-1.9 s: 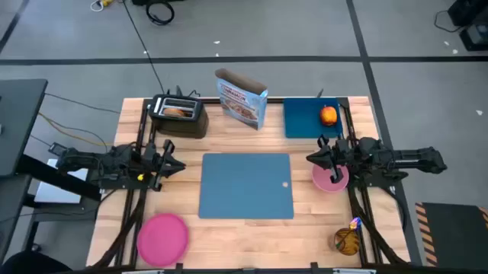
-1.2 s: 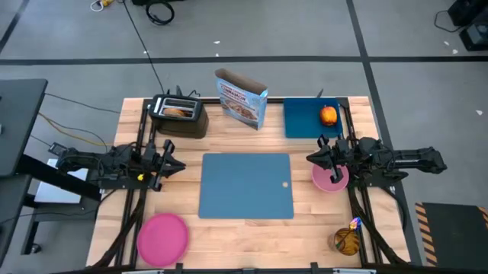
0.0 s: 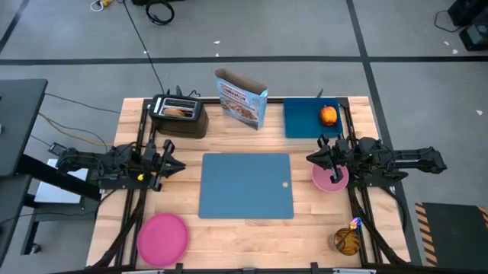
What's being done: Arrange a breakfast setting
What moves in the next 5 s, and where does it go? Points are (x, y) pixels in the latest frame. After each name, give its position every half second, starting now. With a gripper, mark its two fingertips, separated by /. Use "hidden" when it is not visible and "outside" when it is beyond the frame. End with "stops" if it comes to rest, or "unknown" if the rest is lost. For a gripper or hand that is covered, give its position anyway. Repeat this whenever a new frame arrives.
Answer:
small pink bowl: (330, 176) (330, 176) (330, 176) (330, 176) (330, 176) (330, 176) (330, 176) (330, 176) (327, 172) (284, 163) (249, 179)
robot's left gripper: (186, 166)/(185, 168) (186, 166)/(185, 168) (181, 166)/(180, 168) (198, 159)/(198, 161) (209, 161)/(209, 161) (215, 161)/(215, 161) stops
robot's right gripper: (306, 158)/(306, 157) (306, 158)/(306, 157) (306, 158)/(306, 157) (306, 158)/(306, 157) (305, 149)/(305, 149) (289, 161)/(289, 161) (310, 175)/(312, 173) (311, 181)/(317, 176) (311, 181)/(312, 181) (281, 184)/(281, 183) (260, 196)/(259, 196)

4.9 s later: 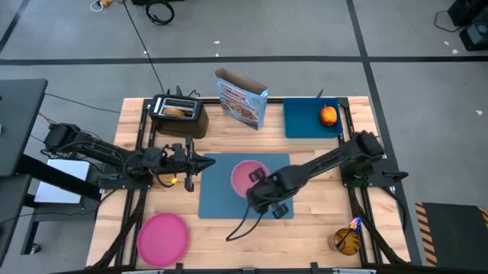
robot's left gripper: (215, 161)/(215, 162) (215, 161)/(215, 162) (215, 161)/(215, 162) (215, 161)/(215, 162) (215, 162)/(215, 163) (216, 166)/(216, 167) (216, 167)/(216, 168) (216, 167)/(216, 168) (213, 177)/(212, 182) (201, 169)/(202, 175) (171, 163)/(175, 169)
robot's right gripper: (260, 196)/(260, 196) (259, 194)/(258, 193) (269, 194)/(266, 186) (285, 188)/(285, 184) (285, 184)/(285, 184) (287, 185)/(287, 185) (288, 185)/(288, 185) (289, 184)/(289, 184) (289, 185)/(289, 185) (290, 174)/(290, 173) (290, 174)/(291, 167)

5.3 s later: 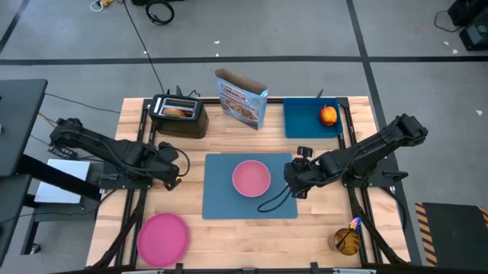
orange cup: hidden hidden hidden (159, 167) (159, 167) hidden hidden hidden hidden (189, 177) (192, 176)
robot's left gripper: (169, 165)/(173, 171) (160, 166)/(166, 171) (161, 167)/(167, 172) (164, 160)/(169, 165) (163, 161)/(169, 165) (160, 172)/(166, 176) (163, 174)/(167, 177) (165, 176)/(165, 176) (173, 174)/(174, 175) (186, 180)/(186, 181) (187, 182)/(187, 183)
robot's right gripper: (290, 175)/(291, 168) (290, 180)/(291, 172) (291, 185)/(292, 177) (291, 187)/(292, 179) (290, 187)/(291, 179) (289, 188)/(290, 180) (288, 189)/(288, 181) (275, 194)/(274, 186) (242, 184)/(242, 175) (212, 186)/(212, 168) (193, 186)/(193, 167)

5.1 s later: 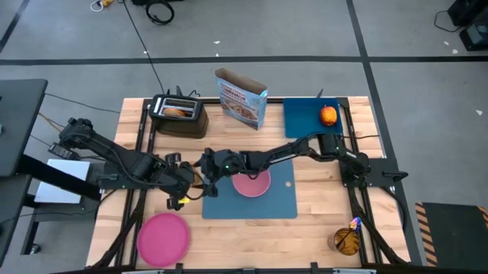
orange cup: (193, 176) (194, 175) (194, 175) (208, 169) (254, 157) (283, 153) (285, 154) (280, 156) stops
robot's left gripper: (187, 183)/(187, 183) (193, 184)/(194, 185) (195, 182)/(195, 185) (191, 177)/(191, 186) (197, 178)/(196, 188) (210, 173)/(210, 182) (213, 170)/(213, 179) stops
robot's right gripper: (191, 187)/(190, 168) (189, 188)/(188, 170) (189, 186)/(189, 171) (193, 182)/(192, 166) (248, 165)/(252, 149) (274, 161)/(278, 147) (274, 163)/(277, 150) (271, 165)/(274, 151) (268, 165)/(271, 151) (269, 165)/(272, 151) (273, 167)/(276, 151)

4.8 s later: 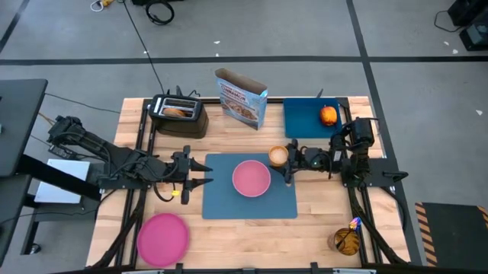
robot's left gripper: (213, 170)/(213, 179) (213, 171)/(213, 179) (212, 176)/(211, 185) (227, 180)/(227, 188) (250, 174)/(250, 182) (251, 178)/(252, 185) (252, 192)/(251, 199) (251, 179)/(251, 187) (262, 175)/(260, 184) (253, 200)/(250, 208) (236, 224)/(231, 232)
robot's right gripper: (269, 166)/(273, 151) (277, 169)/(280, 153) (283, 174)/(287, 158) (290, 185)/(292, 168) (286, 189)/(288, 172) (281, 204)/(281, 188) (280, 205)/(280, 189) (280, 205)/(280, 188) (292, 181)/(295, 166) (309, 133)/(322, 126) (314, 121)/(332, 117)

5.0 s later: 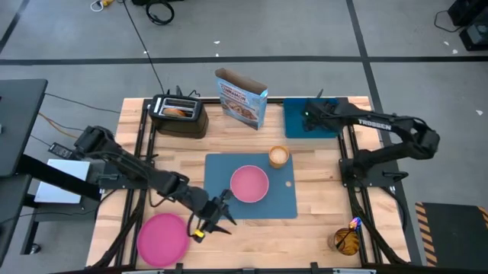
red-yellow apple: hidden (329, 117) (321, 113) (314, 109) (314, 111) (311, 113) (306, 115) (305, 114) (306, 113) (307, 112) (302, 113)
robot's left gripper: (236, 224)/(231, 232) (220, 211)/(216, 220) (219, 210)/(215, 219) (219, 210)/(215, 219) (216, 211)/(212, 219) (217, 212)/(213, 220) (220, 207)/(217, 215) (220, 207)/(217, 216) stops
robot's right gripper: (314, 121)/(332, 117) (317, 119)/(335, 115) (311, 121)/(328, 118) (306, 111)/(323, 115) (309, 111)/(325, 110) (312, 117)/(324, 107) (305, 119)/(317, 110) (307, 122)/(320, 110) (319, 122)/(327, 116) (317, 120)/(323, 114) (316, 117)/(317, 116)

